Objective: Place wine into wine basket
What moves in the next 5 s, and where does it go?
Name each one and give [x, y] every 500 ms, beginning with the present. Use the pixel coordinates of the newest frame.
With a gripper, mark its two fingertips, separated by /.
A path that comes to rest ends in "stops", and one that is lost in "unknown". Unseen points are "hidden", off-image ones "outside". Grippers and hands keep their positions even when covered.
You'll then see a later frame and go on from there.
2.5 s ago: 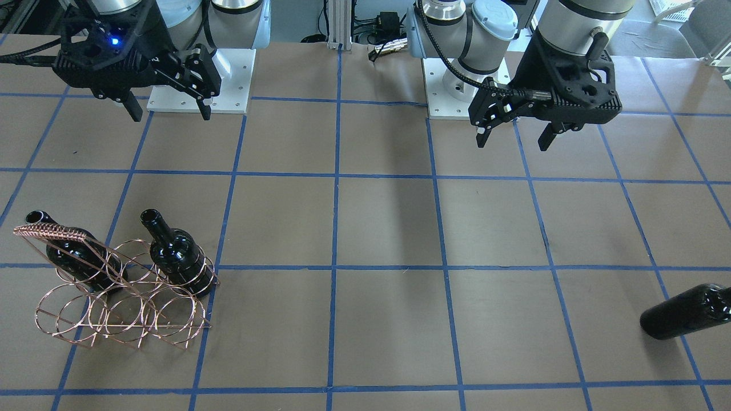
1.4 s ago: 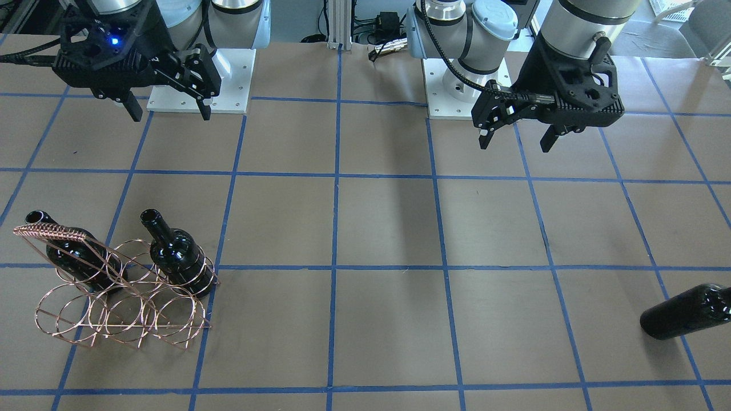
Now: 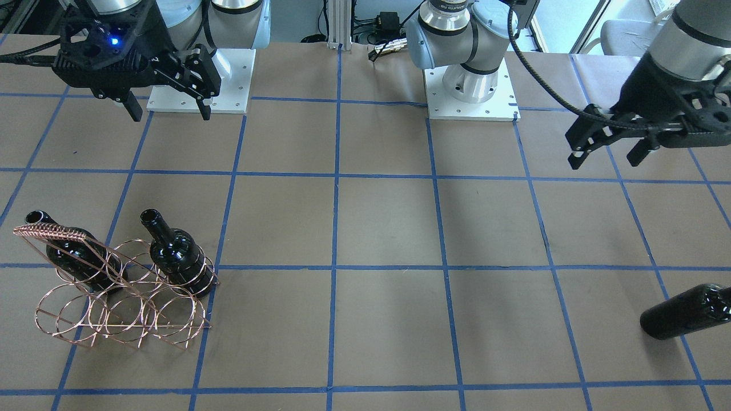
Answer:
dark wine bottle: [693, 311] [693, 311] [693, 311] [693, 311] [693, 311] [693, 311] [693, 311] [692, 310] [679, 308] [649, 304] [618, 300]
robot's left gripper: [629, 162]/[575, 165] [729, 172]/[679, 181] outside outside outside outside outside/[729, 301] outside/[730, 302] outside/[729, 298] outside/[726, 294] [676, 288]/[659, 290]

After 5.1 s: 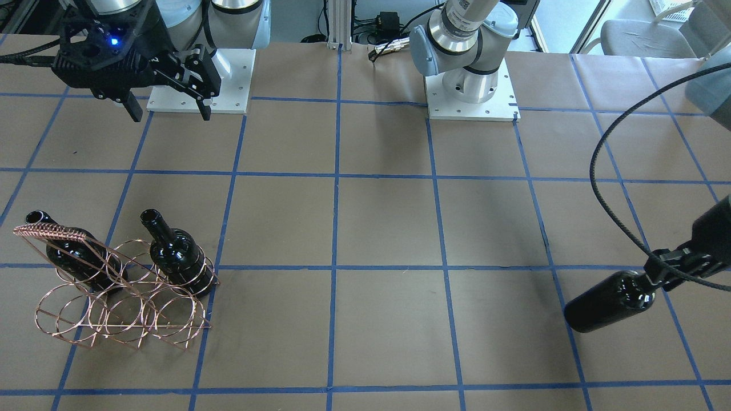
dark wine bottle: [614, 299] [548, 281] [493, 251] [448, 225] [443, 219] [438, 212] [433, 207] stops
robot's left gripper: [666, 286]/[649, 288] [579, 267]/[562, 269] [501, 228]/[485, 230] [473, 208]/[457, 210] [469, 200]/[453, 201] [450, 193]/[435, 195] stops

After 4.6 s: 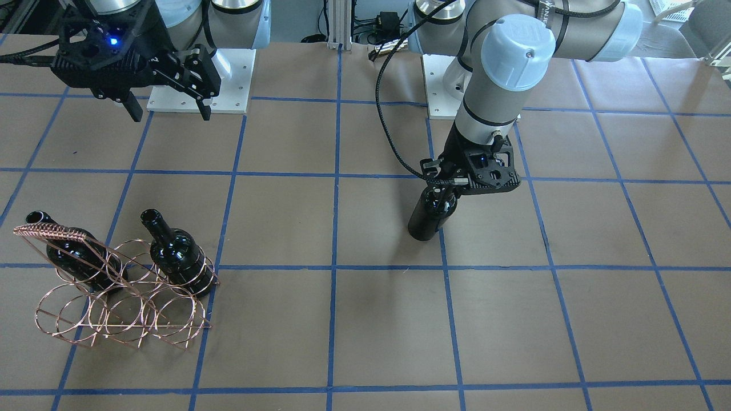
robot's left gripper: [455, 194]/[439, 196] [460, 192]/[434, 194] [478, 183]/[432, 188] [558, 171]/[504, 176] [641, 161]/[587, 168] [692, 156]/[638, 162] [712, 153]/[660, 159] [706, 153]/[655, 157] stops
robot's right gripper: [208, 118]/[145, 118] [208, 118]/[145, 118] [208, 117]/[145, 118] [208, 117]/[144, 118] [210, 120]/[147, 120] [239, 133]/[177, 130] [335, 163]/[276, 157] [413, 192]/[357, 185] [463, 203]/[410, 198] [469, 194]/[421, 193] [468, 187]/[422, 188]

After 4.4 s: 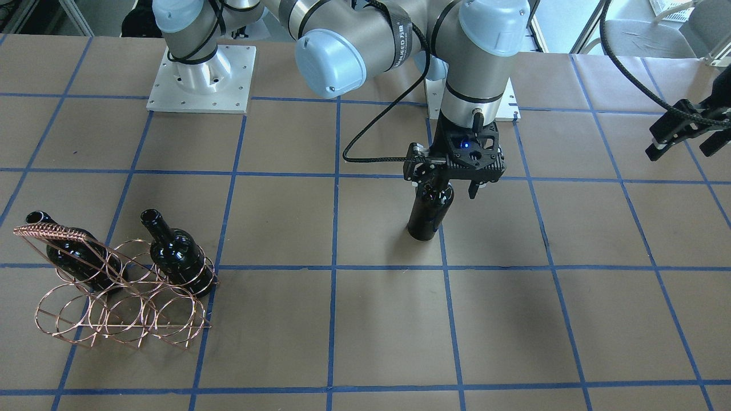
dark wine bottle: [432, 204] [432, 204] [432, 204] [432, 204] [432, 204] [432, 204] [432, 203] [365, 187] [282, 167] [199, 146] [126, 169]
robot's left gripper: [701, 152]/[651, 157] [701, 153]/[651, 157] [695, 153]/[647, 157] [694, 153]/[645, 157] [693, 153]/[644, 157] [692, 153]/[643, 156] [691, 153]/[643, 156] [686, 153]/[636, 156] [668, 152]/[617, 153] [620, 145]/[567, 149] [572, 145]/[517, 146]
robot's right gripper: [470, 196]/[421, 194] [468, 190]/[422, 191] [466, 179]/[423, 180] [450, 172]/[431, 173] [451, 173]/[432, 173] [454, 176]/[433, 177] [451, 176]/[435, 177] [423, 164]/[406, 163] [327, 136]/[308, 136] [200, 113]/[179, 115] [104, 128]/[82, 129]

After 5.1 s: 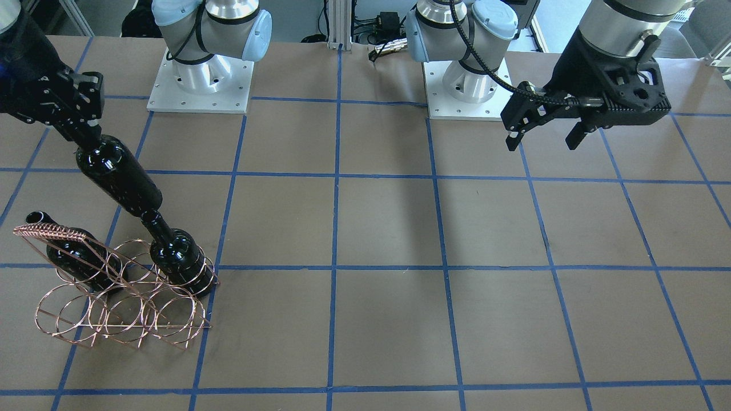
dark wine bottle: [117, 172] [104, 210] [102, 231] [107, 238] [112, 246] [119, 252] [123, 254] stops
robot's left gripper: [567, 145]/[513, 147] [547, 146]/[491, 146] [537, 144]/[481, 142] stops
robot's right gripper: [100, 133]/[77, 135] [78, 176]/[54, 178] [77, 199]/[54, 201] [80, 206]/[56, 208] [88, 218]/[66, 220] [103, 230]/[83, 232] [108, 236]/[88, 239] [111, 232]/[71, 237] [115, 176]/[48, 182] [112, 118]/[40, 119] [136, 108]/[66, 107]

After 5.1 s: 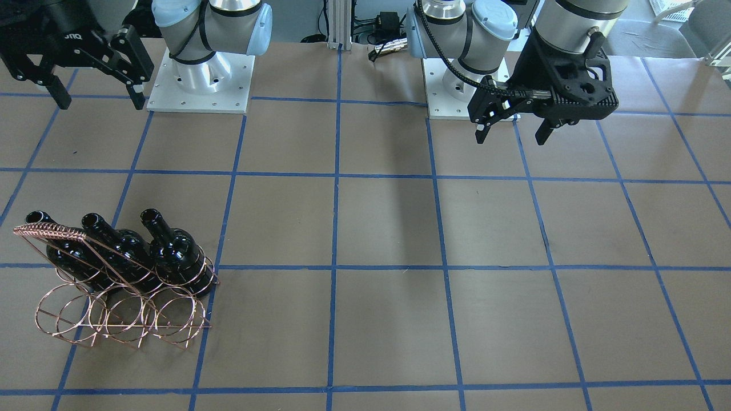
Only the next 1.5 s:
robot's right gripper: [144, 108]/[75, 107] [204, 128]/[139, 124] [211, 155]/[144, 153] [214, 139]/[150, 138]

